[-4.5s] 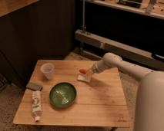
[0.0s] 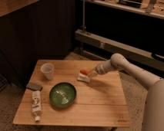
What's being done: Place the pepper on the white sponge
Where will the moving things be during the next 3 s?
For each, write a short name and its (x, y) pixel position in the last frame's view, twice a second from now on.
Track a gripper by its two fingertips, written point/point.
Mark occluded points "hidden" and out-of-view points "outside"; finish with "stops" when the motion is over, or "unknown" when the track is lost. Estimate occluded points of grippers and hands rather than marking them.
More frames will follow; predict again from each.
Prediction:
red pepper: (85, 72) (85, 73) (85, 73) (83, 75) (82, 76) (82, 75) (82, 73)
robot's right gripper: (87, 74)/(88, 73) (86, 76)/(89, 72) (86, 77)/(89, 72) (86, 76)/(86, 75) (84, 77)/(85, 77) (84, 79)/(86, 73) (83, 79)/(87, 70)

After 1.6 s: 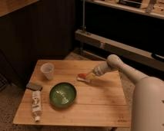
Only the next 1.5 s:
robot's right gripper: (85, 76)/(85, 76) (84, 78)/(85, 76) (84, 79)/(87, 72) (83, 79)/(87, 69)

